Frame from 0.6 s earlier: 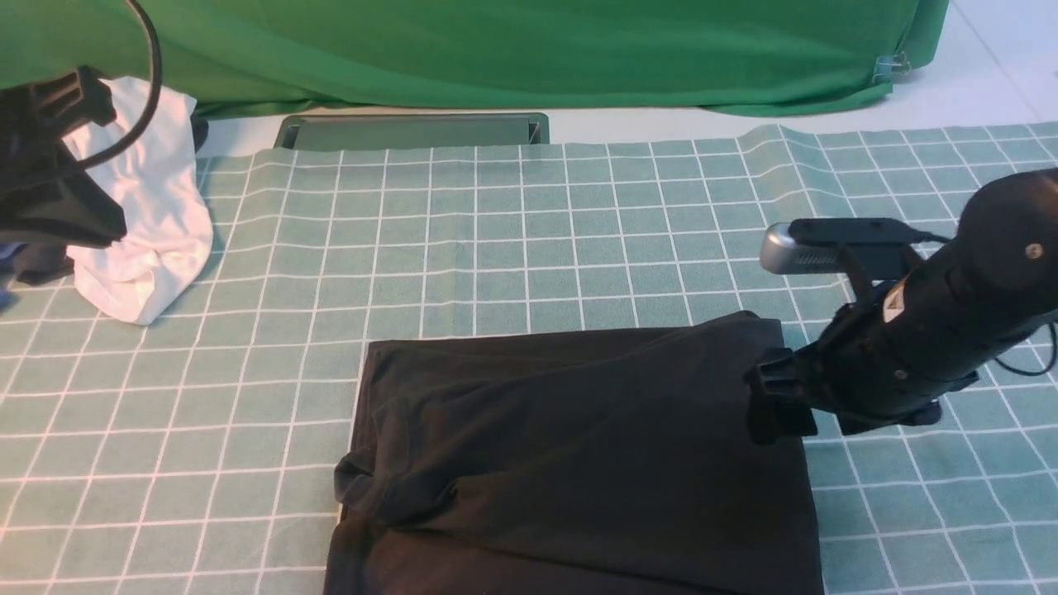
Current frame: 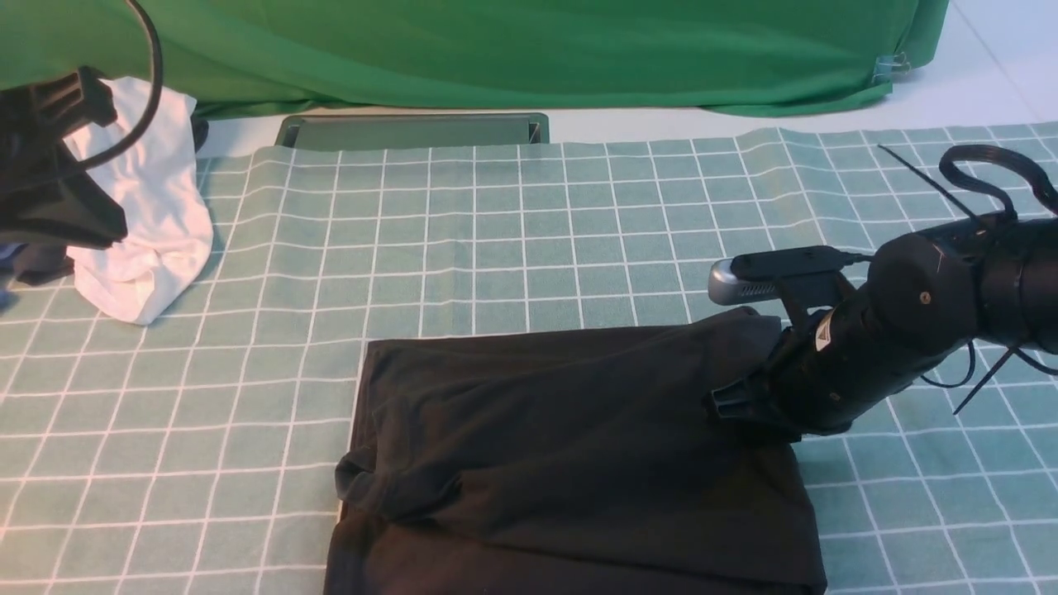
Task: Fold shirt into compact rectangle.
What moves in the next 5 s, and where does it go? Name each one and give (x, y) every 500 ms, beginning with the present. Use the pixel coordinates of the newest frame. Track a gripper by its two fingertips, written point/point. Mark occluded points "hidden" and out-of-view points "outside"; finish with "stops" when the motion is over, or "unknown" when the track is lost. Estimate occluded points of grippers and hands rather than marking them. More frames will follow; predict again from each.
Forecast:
dark folded shirt: (575, 464) (637, 459) (691, 455) stops
robot's left gripper: (108, 227)/(110, 226) (110, 225)/(112, 224) (111, 224)/(113, 223) (112, 242)/(114, 241) (111, 242)/(114, 241) (109, 228)/(112, 227) (112, 218)/(115, 217) (122, 199)/(124, 198) (125, 220)/(127, 218) (89, 224)/(92, 223) (47, 255)/(50, 254)
robot's right gripper: (749, 436)/(775, 432) (864, 400)/(875, 399) (915, 375)/(977, 359) outside outside outside outside outside outside outside outside

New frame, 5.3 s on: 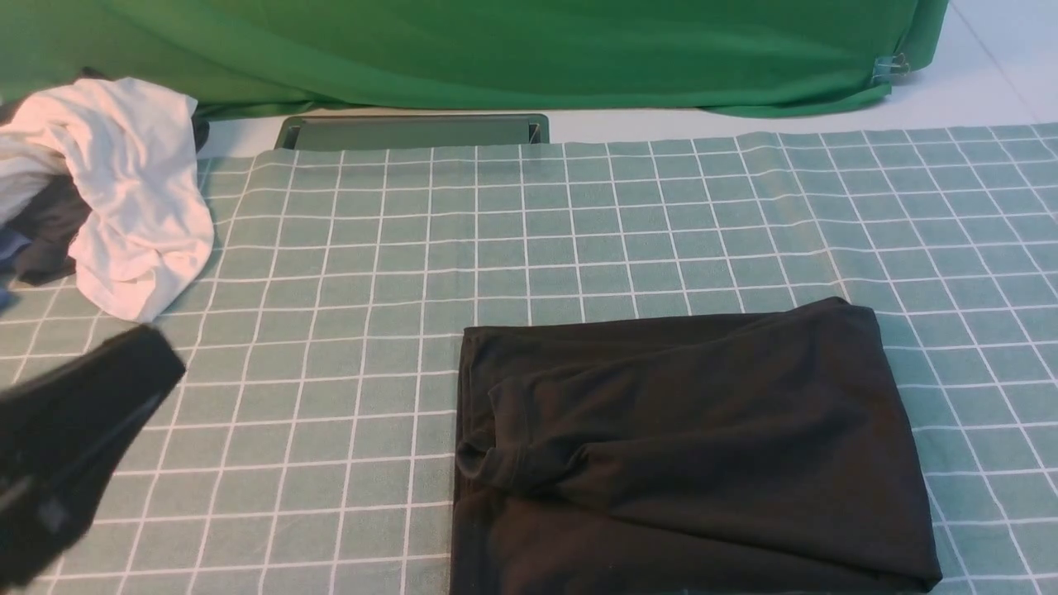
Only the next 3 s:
robot's left gripper: (153, 342)/(155, 342) (85, 425)/(88, 426) outside (33, 520)/(36, 519) stops

